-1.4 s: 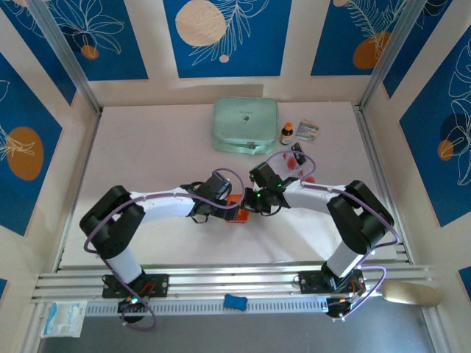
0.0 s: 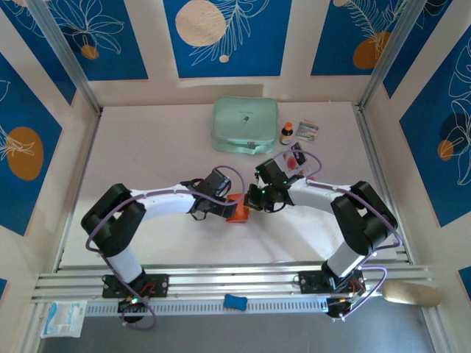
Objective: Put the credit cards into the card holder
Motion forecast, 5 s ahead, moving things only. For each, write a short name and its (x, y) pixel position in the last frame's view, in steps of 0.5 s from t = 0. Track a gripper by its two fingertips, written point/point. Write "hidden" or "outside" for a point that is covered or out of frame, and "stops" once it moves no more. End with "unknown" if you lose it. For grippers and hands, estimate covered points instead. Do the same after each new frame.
clear plastic card stand: (293, 176) (293, 176) (293, 176) (293, 176) (293, 176) (293, 176) (293, 176) (293, 176) (288, 175) (281, 175) (281, 175)
robot's left gripper: (206, 200)/(229, 208) (206, 200)/(229, 208) (206, 200)/(229, 208) (206, 201)/(229, 208) (206, 201)/(229, 208) (206, 201)/(229, 208) (201, 176)/(226, 181) (178, 163)/(205, 164) (166, 168)/(193, 168) (163, 170)/(190, 169) (134, 178)/(162, 174)
robot's right gripper: (246, 204)/(247, 204) (247, 203)/(247, 203) (246, 204)/(246, 204) (245, 205)/(245, 205) (244, 206)/(244, 206) (242, 192)/(250, 195) (293, 156)/(302, 163) (337, 168)/(338, 169) (310, 184)/(311, 185) (301, 189)/(302, 189) (324, 159)/(342, 176)

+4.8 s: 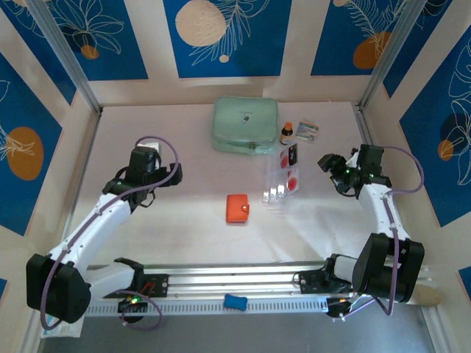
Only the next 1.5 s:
robot's left gripper: (148, 172)/(175, 169) (126, 170)/(154, 168) (136, 170)/(162, 171) (141, 169)/(166, 171)
robot's right gripper: (320, 164)/(330, 177) (328, 164)/(348, 179) (316, 165)/(339, 173) (302, 167)/(326, 169)

